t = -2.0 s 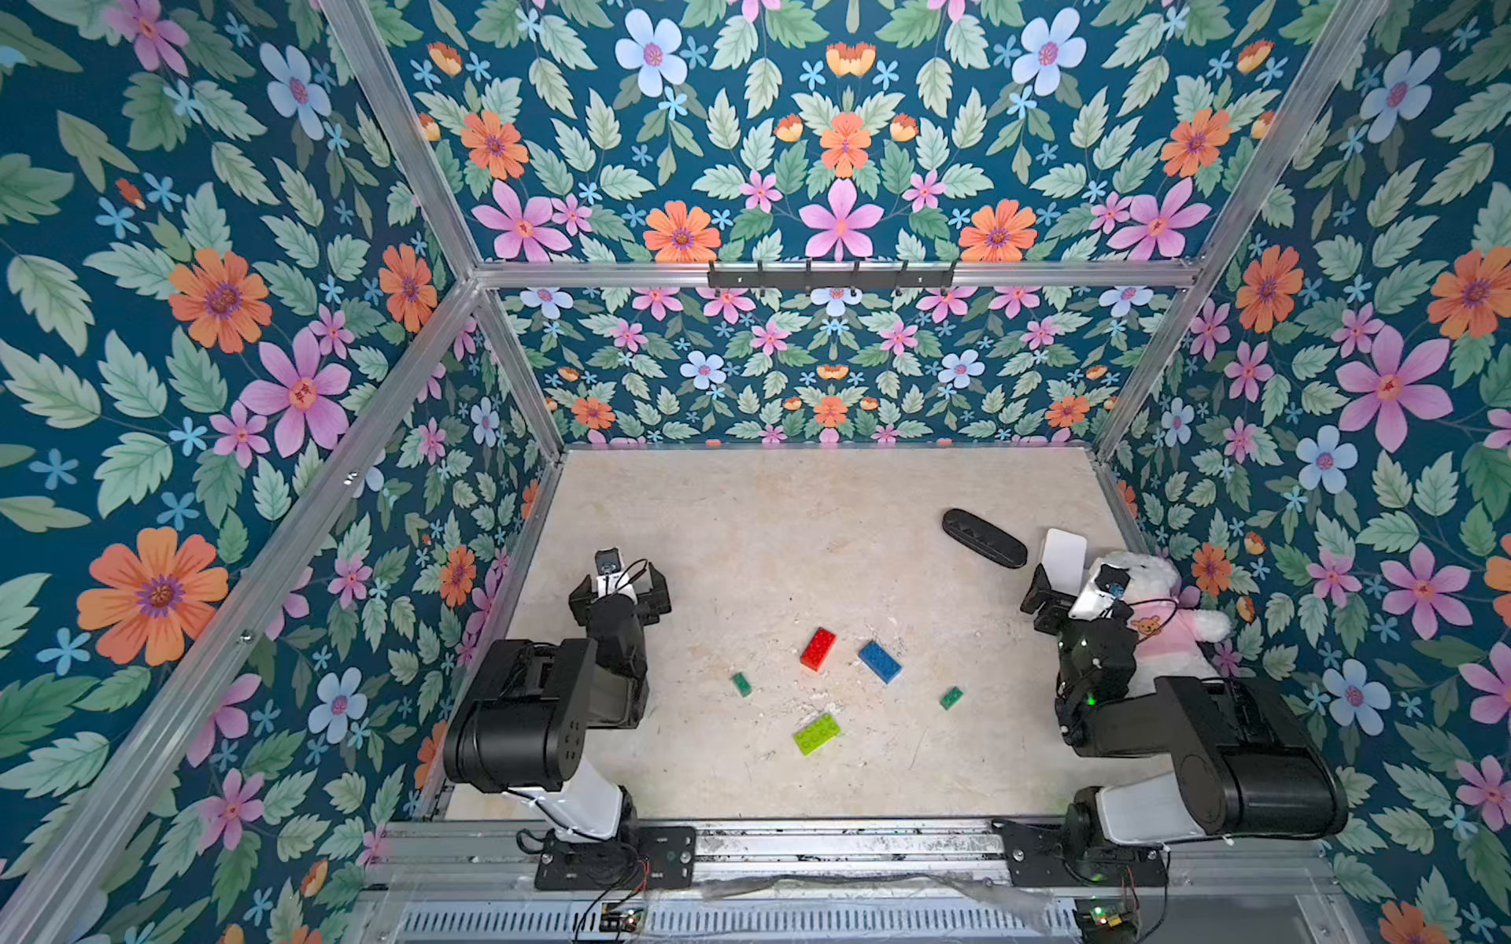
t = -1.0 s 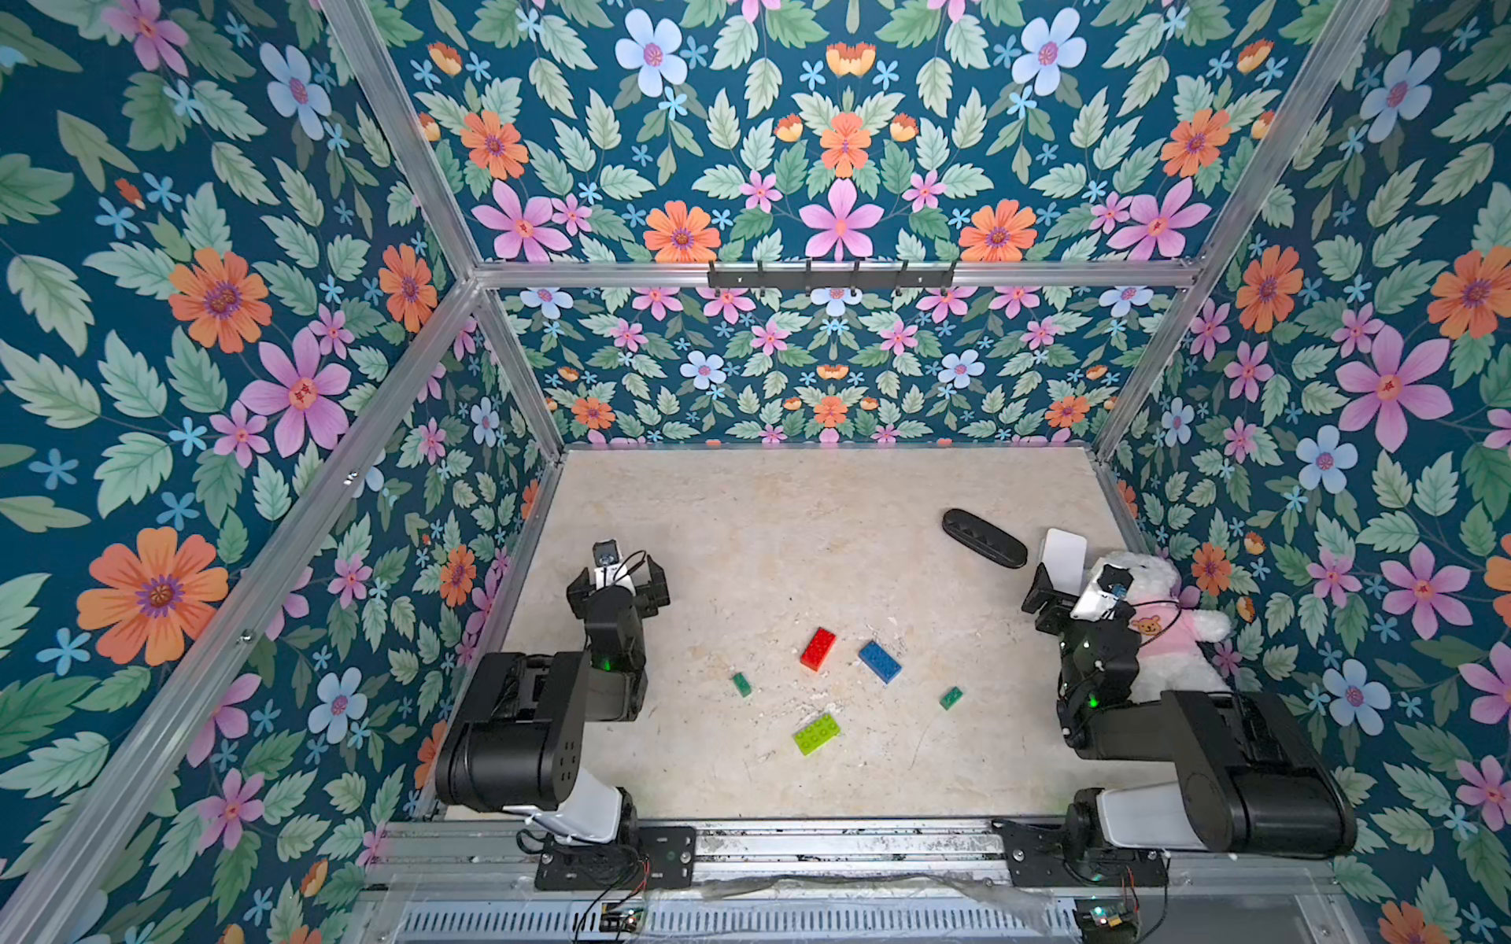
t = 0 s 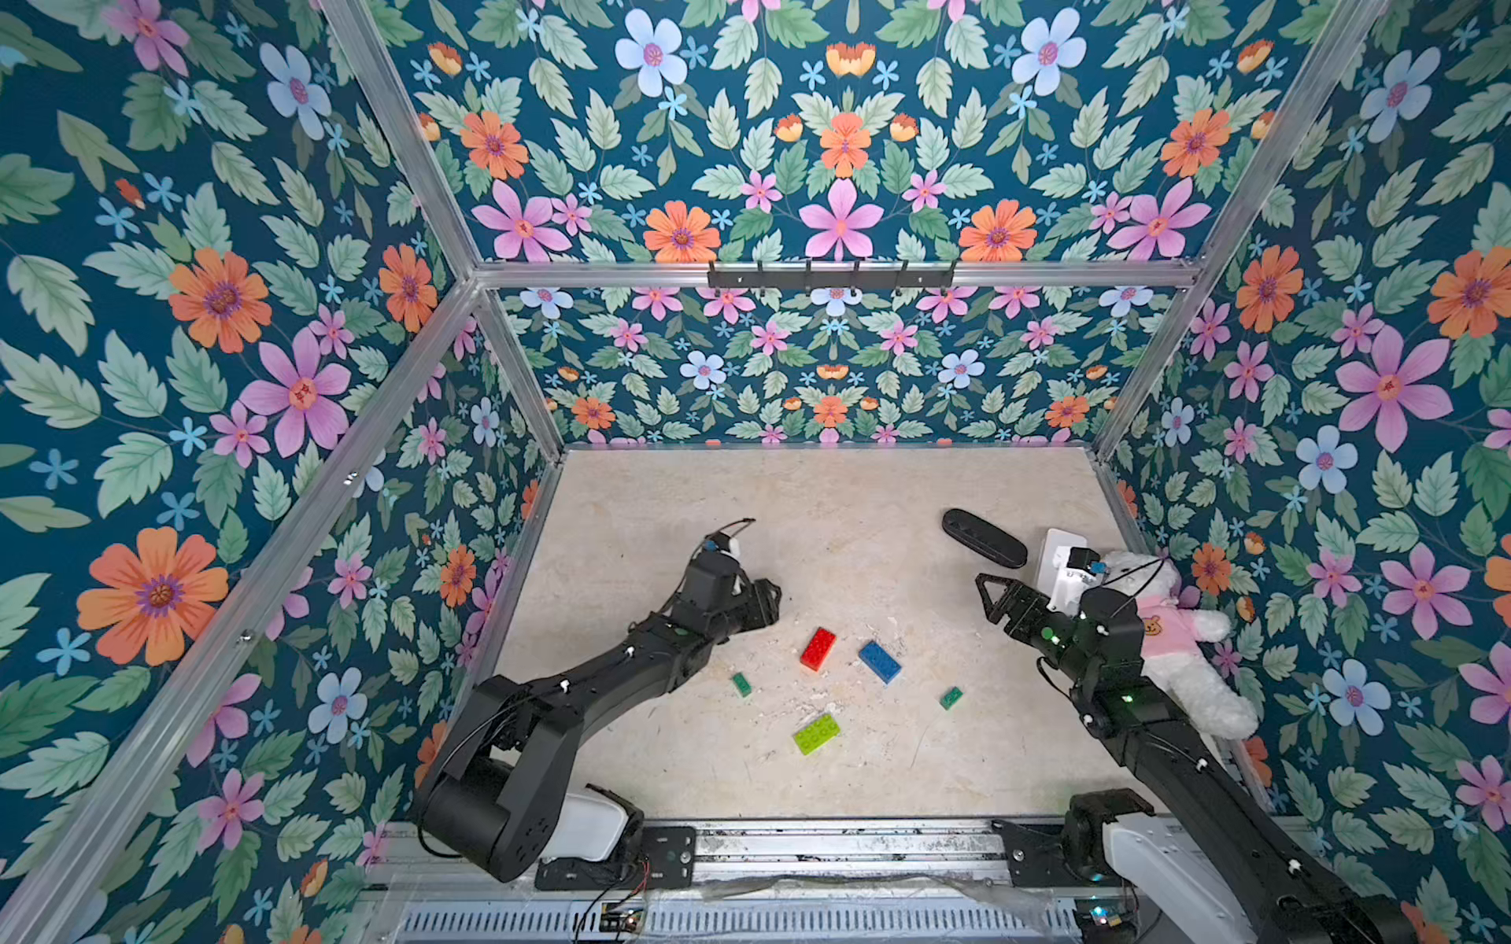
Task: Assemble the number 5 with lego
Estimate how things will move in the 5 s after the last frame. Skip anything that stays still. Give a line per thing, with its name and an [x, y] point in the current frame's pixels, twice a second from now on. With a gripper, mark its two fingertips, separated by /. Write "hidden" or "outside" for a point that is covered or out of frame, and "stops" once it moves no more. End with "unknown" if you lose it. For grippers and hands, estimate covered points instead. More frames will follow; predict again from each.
left gripper: [753, 588]/[777, 592] [803, 649]/[826, 661] [805, 658]/[829, 673] [807, 651]/[829, 663] [815, 644]/[834, 654] [823, 635]/[842, 645] [819, 629]/[837, 641] [816, 625]/[833, 639] [814, 620]/[828, 635] [807, 615]/[819, 630] [800, 610]/[810, 626]
right gripper: [980, 576]/[989, 616] [954, 611]/[968, 649] [949, 616]/[963, 651] [945, 626]/[959, 659] [950, 642]/[960, 672] [957, 662]/[960, 689] [952, 679]/[944, 702] [954, 684]/[945, 703] [955, 684]/[946, 703] [928, 660]/[921, 681] [889, 622]/[887, 643]

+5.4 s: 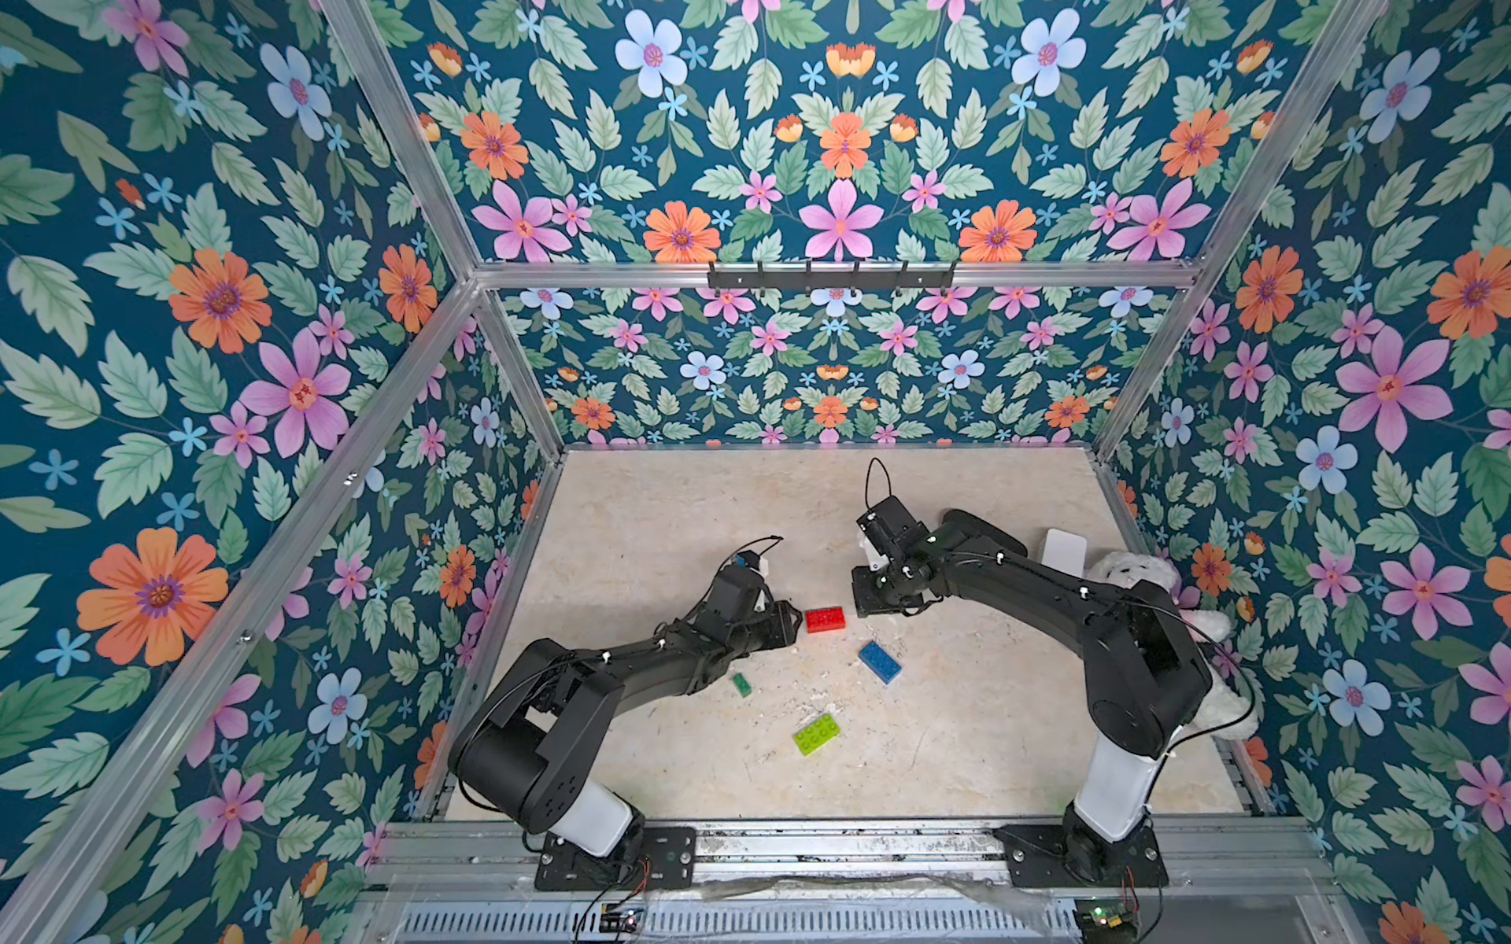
left gripper: [793, 607]/[803, 623] [794, 607]/[806, 623] [796, 609]/[807, 624] [795, 609]/[807, 626] [794, 610]/[807, 627] [793, 611]/[807, 628] [796, 607]/[810, 623] [791, 595]/[803, 614] [791, 621]/[807, 640] [795, 652]/[811, 671] [801, 700]/[818, 719]
right gripper: [857, 592]/[859, 614] [835, 597]/[842, 616] [833, 597]/[840, 615] [830, 597]/[838, 614] [826, 597]/[835, 614] [824, 597]/[833, 614] [824, 595]/[833, 611] [838, 585]/[845, 607] [883, 618]/[883, 644] [897, 640]/[903, 670] [901, 644]/[909, 677]

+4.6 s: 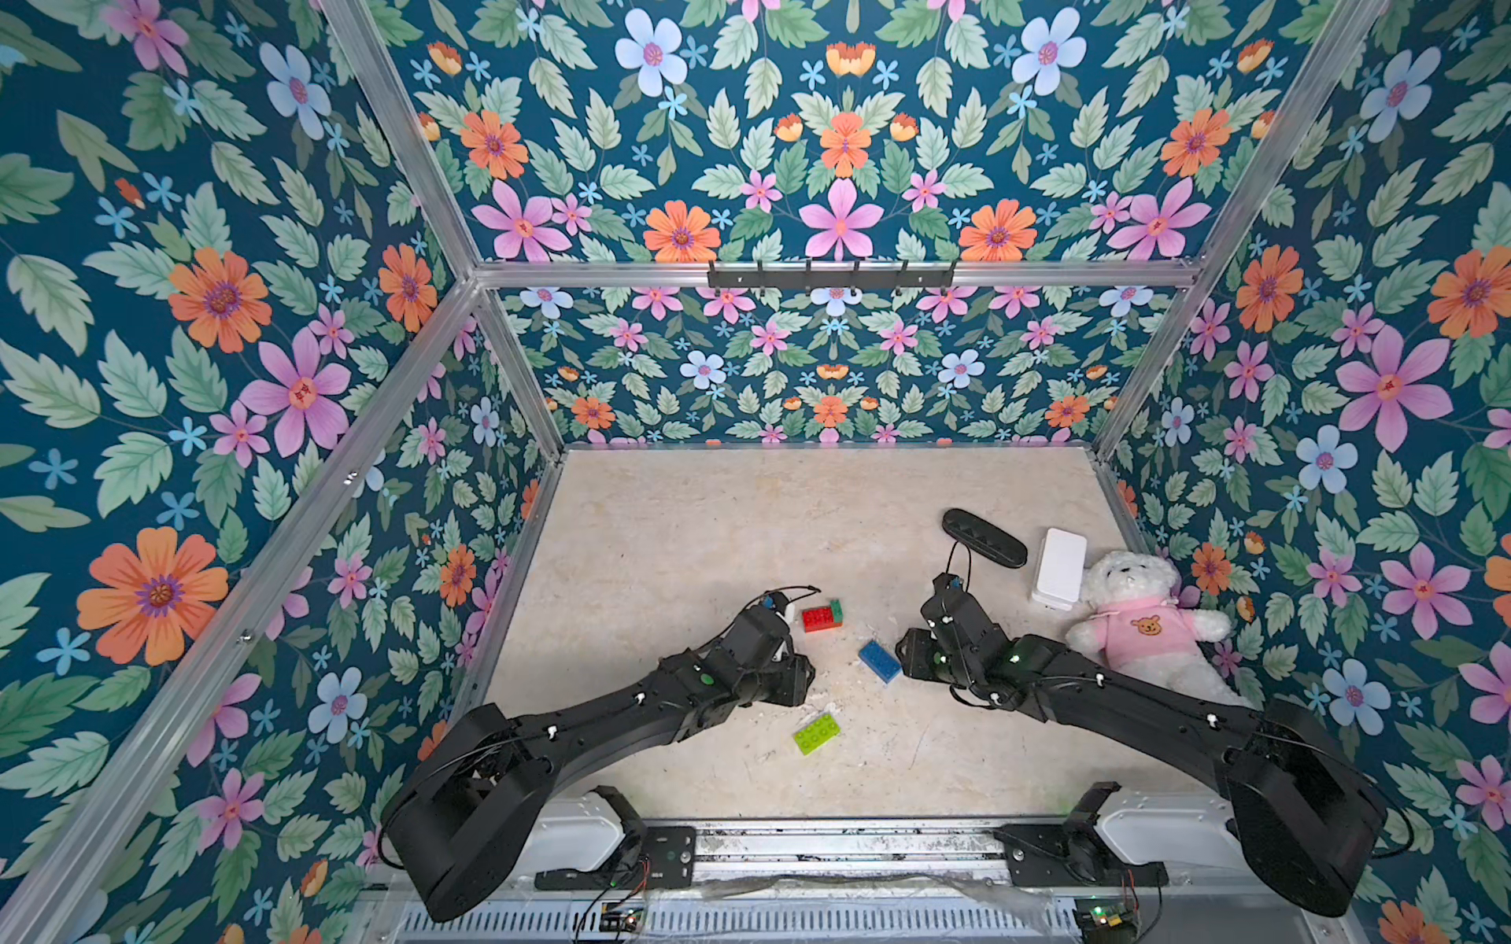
lime lego brick: [817, 732] [817, 732] hidden hidden hidden hidden [812, 609] stops
left gripper: [796, 658]/[812, 677] [803, 710]/[819, 729] [810, 725]/[824, 746] [819, 722]/[831, 746] [814, 686]/[828, 705] [792, 621]/[805, 640] [798, 602]/[805, 621] [810, 599]/[817, 621] stops
right gripper: [899, 644]/[907, 675] [902, 644]/[909, 677] [902, 644]/[909, 677] [902, 642]/[909, 675] [899, 629]/[909, 659] [889, 623]/[902, 650] [862, 614]/[878, 630] stops

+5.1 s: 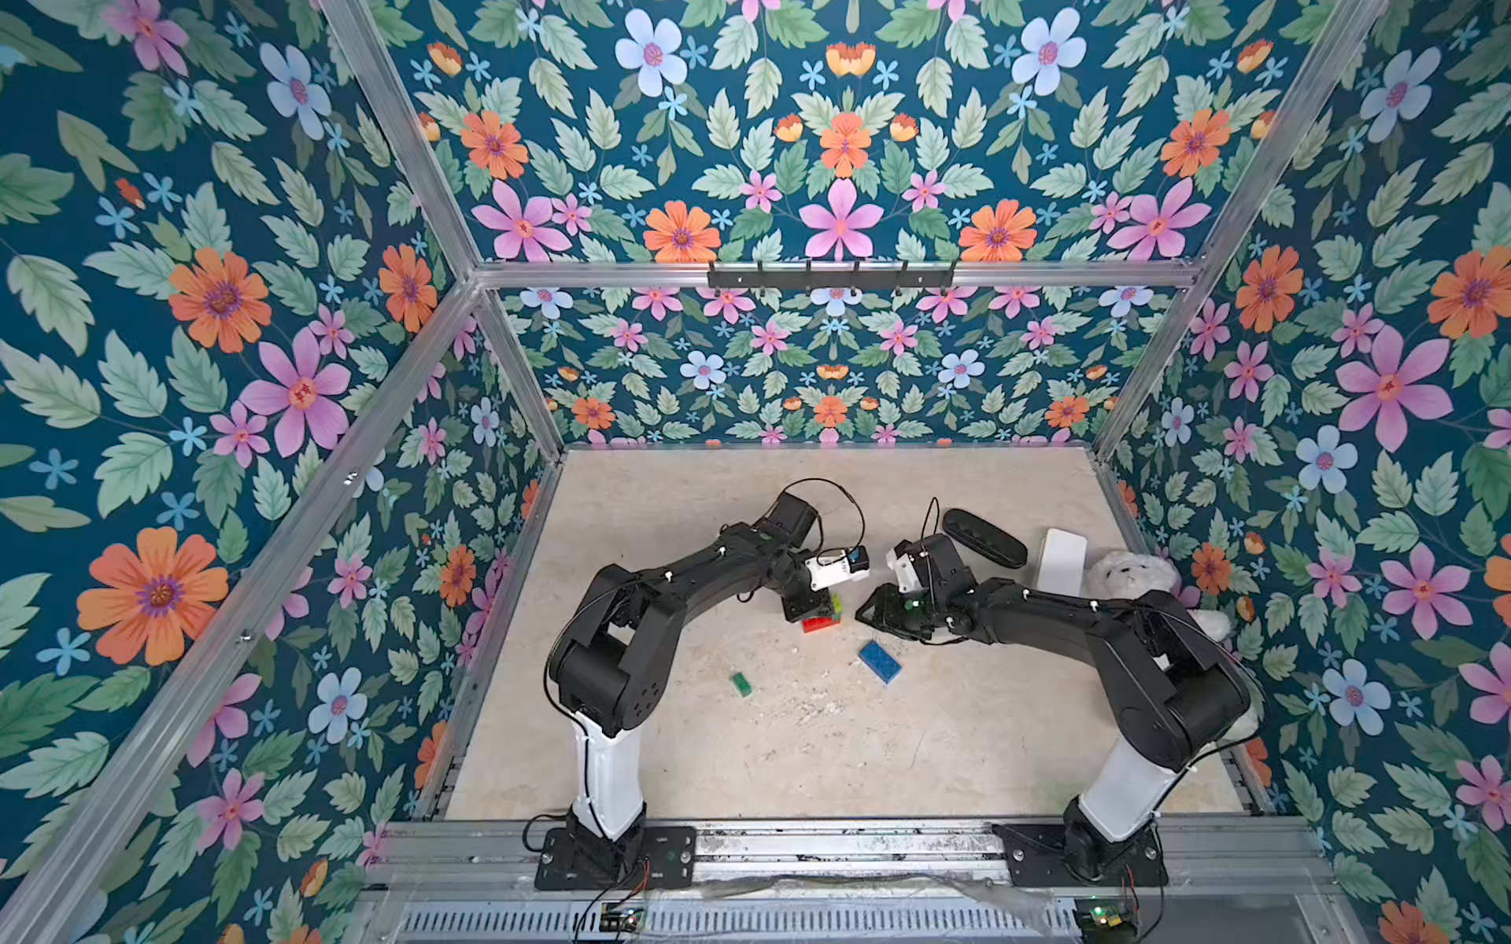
right gripper: [855, 614]/[869, 625] [848, 604]/[861, 615] [836, 597]/[848, 607] stops

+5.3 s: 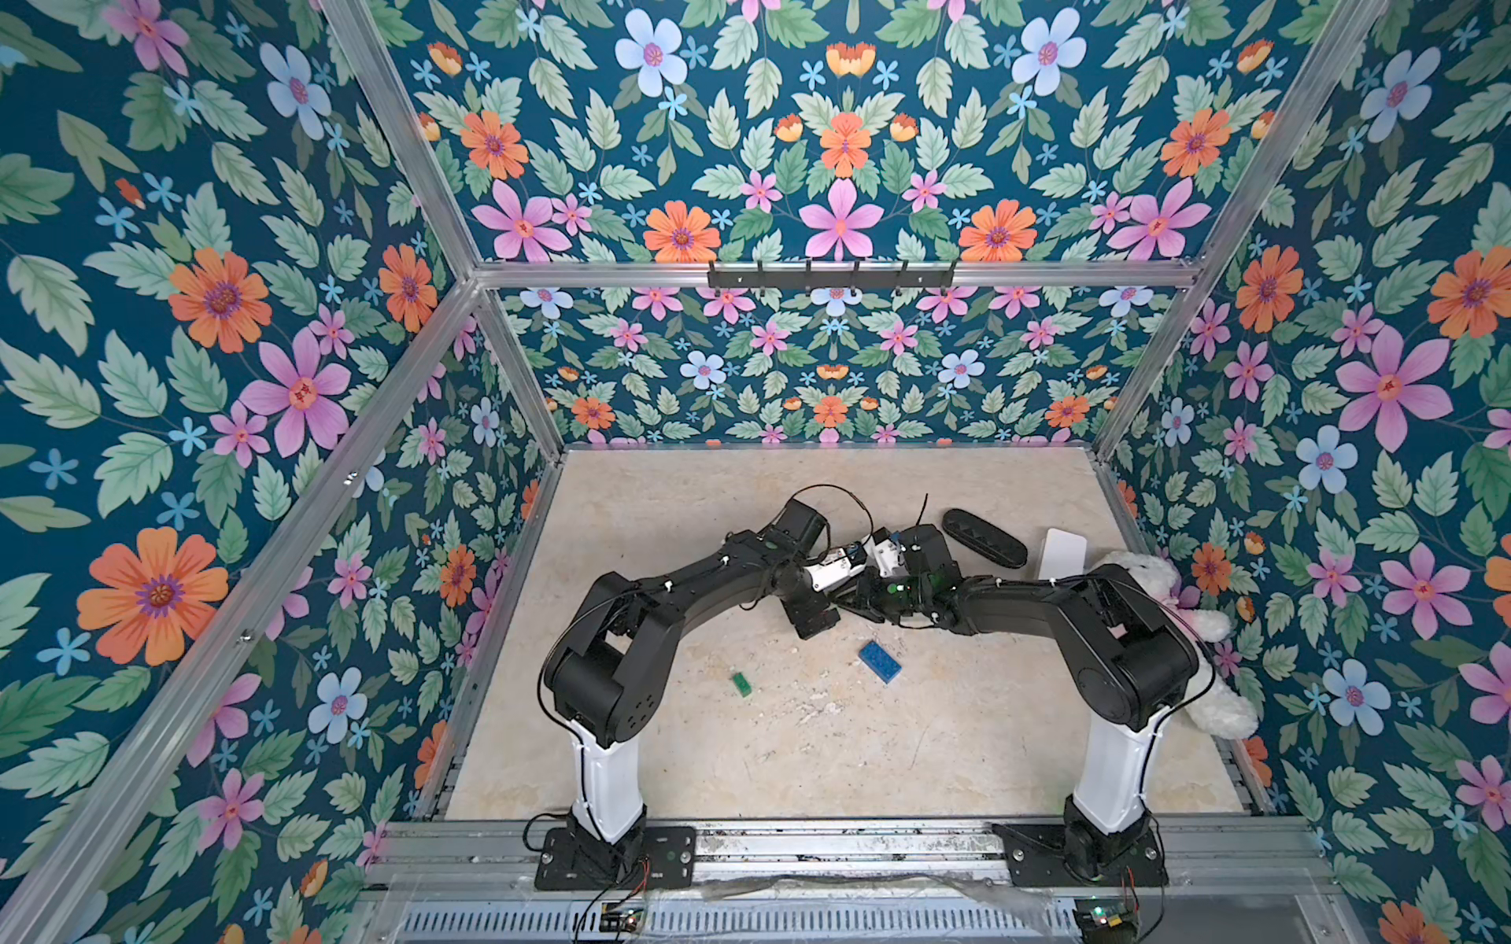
left gripper: [807, 590]/[829, 623] [789, 583]/[817, 601] [755, 567]/[791, 567] [713, 594]/[748, 596] [691, 614]/[720, 628] [678, 627]/[704, 649] [681, 632]/[707, 657] [683, 635]/[709, 662] [686, 635]/[710, 664] [700, 629]/[720, 656] [734, 615]/[744, 631]
right gripper: [824, 597]/[836, 607] [821, 595]/[834, 607] [823, 593]/[838, 608] [821, 605]/[838, 621] [773, 643]/[788, 661] [747, 661]/[761, 681] [744, 662]/[759, 683] [733, 675]/[749, 694] [731, 677]/[746, 695] [748, 664]/[760, 683] [794, 629]/[802, 650]

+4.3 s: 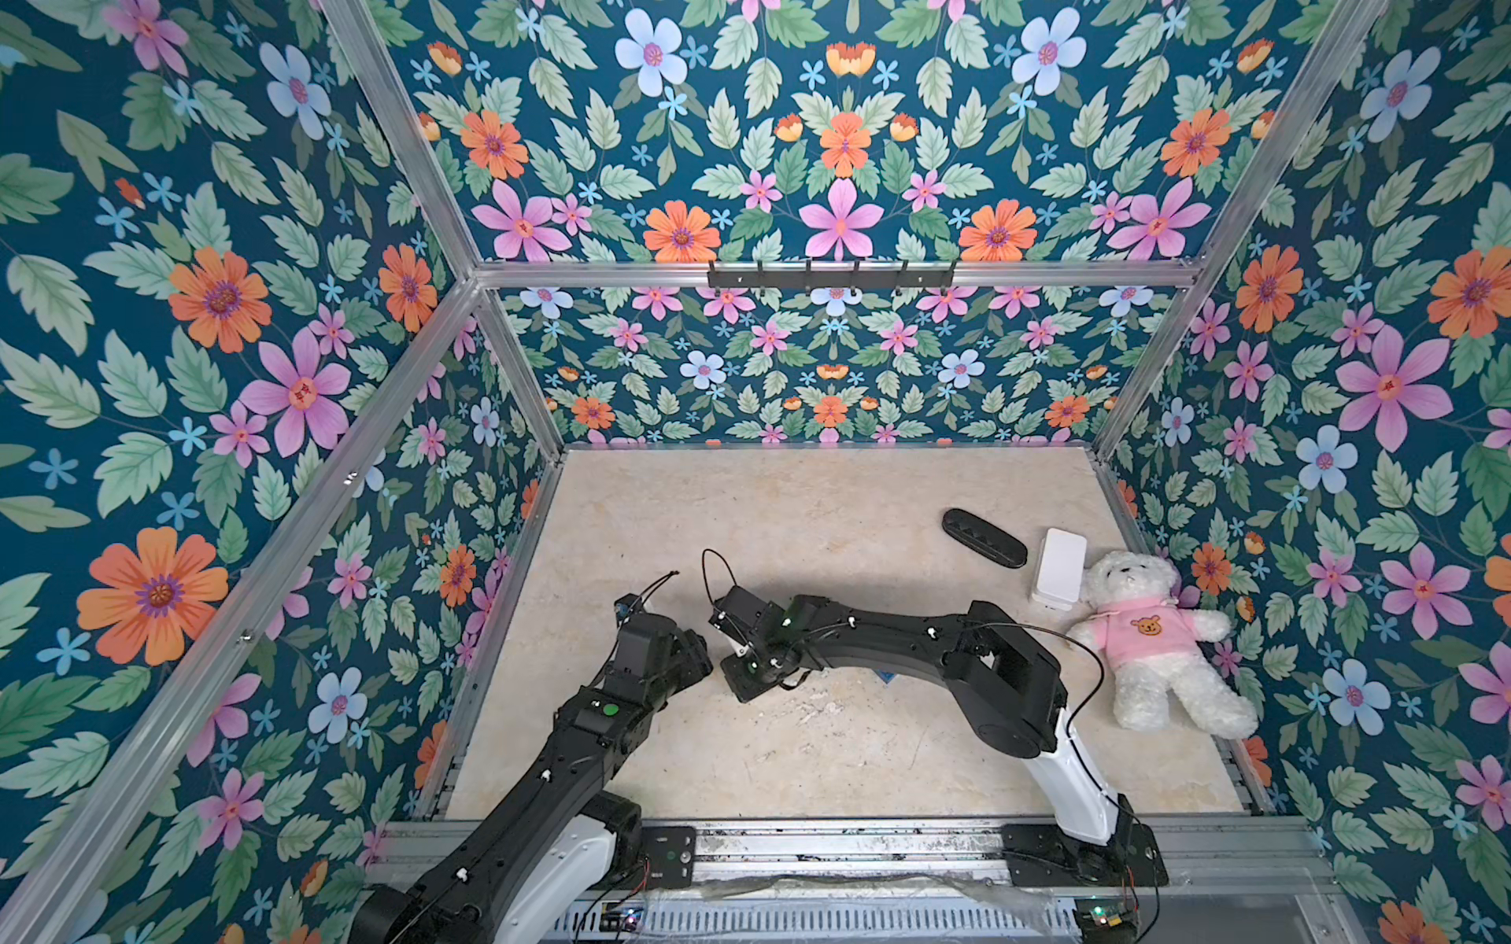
left gripper: [687, 635]/[711, 666] [720, 621]/[734, 641] [754, 607]/[758, 616] [772, 592]/[772, 607] [784, 582]/[781, 602] [784, 591]/[781, 604] [787, 602]/[784, 609] [789, 605]/[787, 612] stops
right gripper: [730, 677]/[744, 696] [776, 643]/[786, 663] [822, 609]/[827, 630] [822, 596]/[827, 616] [812, 590]/[819, 609] stops

